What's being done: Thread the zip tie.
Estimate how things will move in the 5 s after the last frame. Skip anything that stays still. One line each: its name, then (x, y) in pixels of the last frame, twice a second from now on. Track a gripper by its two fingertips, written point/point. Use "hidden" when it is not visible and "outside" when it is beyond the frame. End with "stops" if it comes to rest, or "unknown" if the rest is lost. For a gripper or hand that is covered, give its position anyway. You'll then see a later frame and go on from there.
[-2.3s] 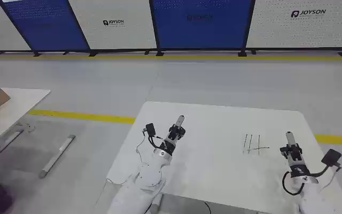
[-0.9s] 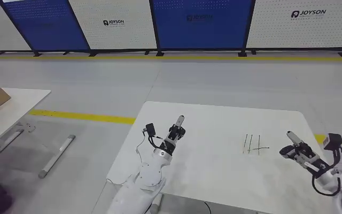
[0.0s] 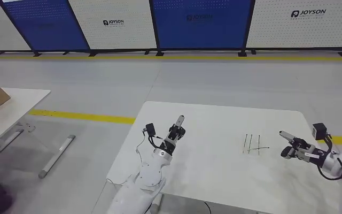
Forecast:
black zip tie: (258, 149) (258, 149) (258, 149) (258, 149) (258, 149) (258, 149) (259, 149) (262, 148) (268, 148) (261, 143) (244, 136)
robot's right gripper: (281, 132)/(282, 151) (270, 132)/(276, 153) (267, 133)/(273, 154) (263, 132)/(271, 152) (263, 133)/(271, 154) (262, 138)/(268, 152) (263, 143)/(266, 149) (266, 145)/(266, 146) (278, 144)/(278, 144) (273, 144)/(273, 144) (232, 132)/(232, 132)

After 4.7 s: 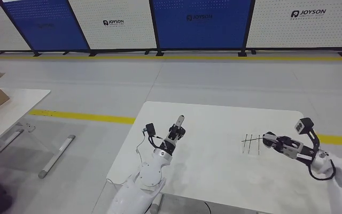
black zip tie: (254, 139) (236, 135) (218, 130) (216, 128) (213, 126) (208, 128) stops
robot's left gripper: (180, 127)/(183, 115) (180, 127)/(183, 115) (180, 127)/(183, 115) (177, 125)/(182, 114) (200, 138)/(210, 131) (209, 136)/(215, 126) (208, 135)/(214, 124) (211, 129)/(213, 122) (211, 125)/(212, 124) (208, 126)/(209, 120) (208, 123)/(208, 122)
robot's right gripper: (262, 136)/(262, 136) (229, 132)/(229, 133) (224, 127)/(224, 128) (222, 127)/(222, 127) (220, 125)/(220, 125) (215, 126)/(215, 126) stops

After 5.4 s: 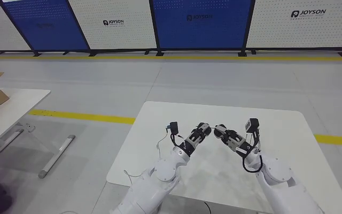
black zip tie: (207, 127) (207, 127) (207, 127) (207, 128) (207, 127) (207, 127) (204, 127) (200, 127) (191, 120) (190, 117) (190, 117)
robot's left gripper: (208, 123)/(208, 123) (207, 126)/(208, 121) (208, 124)/(208, 124) (206, 129)/(209, 121) (208, 125)/(209, 124) (208, 125)/(208, 125) (205, 125)/(205, 125) (205, 126)/(205, 126) (191, 115)/(191, 115) (189, 114)/(189, 114) (187, 113)/(187, 113)
robot's right gripper: (215, 126)/(215, 126) (215, 126)/(215, 126) (215, 126)/(215, 126) (215, 126)/(215, 126) (215, 126)/(215, 126) (215, 126)/(215, 126) (231, 121)/(225, 134) (239, 121)/(229, 137) stops

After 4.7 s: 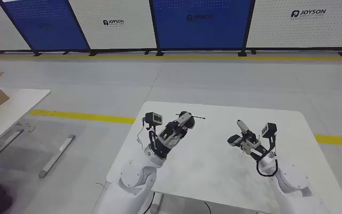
black zip tie: (190, 116) (190, 118) (191, 121) (191, 124) (194, 129) (196, 133) (198, 133) (202, 136) stops
robot's left gripper: (191, 113)/(191, 112) (185, 112)/(185, 112) (190, 113)/(189, 113) (192, 122)/(192, 122) (194, 125)/(194, 125) (198, 129)/(198, 129) (201, 132)/(201, 131) (204, 134)/(204, 134) stops
robot's right gripper: (239, 121)/(229, 137) (239, 121)/(229, 137) (239, 121)/(229, 137) (239, 121)/(229, 137) (239, 121)/(229, 137) (239, 121)/(229, 137) (238, 121)/(229, 137) (240, 129)/(244, 144) (252, 133)/(252, 152) (250, 134)/(271, 148) (247, 130)/(270, 143)

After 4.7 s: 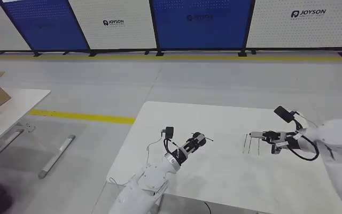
robot's right gripper: (250, 134)/(271, 148) (243, 130)/(263, 144) (240, 130)/(260, 144) (244, 141)/(272, 142) (243, 144)/(267, 142) (242, 143)/(265, 142) (237, 137)/(260, 141) (237, 136)/(259, 142) (243, 137)/(260, 143) (245, 140)/(258, 144) (247, 141)/(254, 144)

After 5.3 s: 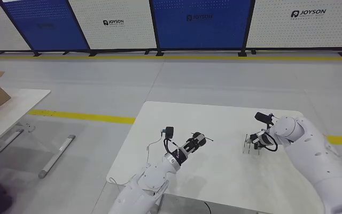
black zip tie: (250, 144) (250, 144) (250, 144) (250, 143) (250, 142) (250, 141) (252, 142) (254, 141) (255, 136) (252, 137) (248, 129)
robot's right gripper: (245, 141)/(255, 145) (246, 142)/(253, 145) (246, 142)/(252, 145) (249, 144)/(249, 144) (248, 142)/(249, 142) (248, 140)/(249, 140) (251, 142)/(251, 142) (251, 141)/(251, 141) (251, 137)/(251, 137) (251, 136)/(251, 136) (245, 126)/(245, 126)

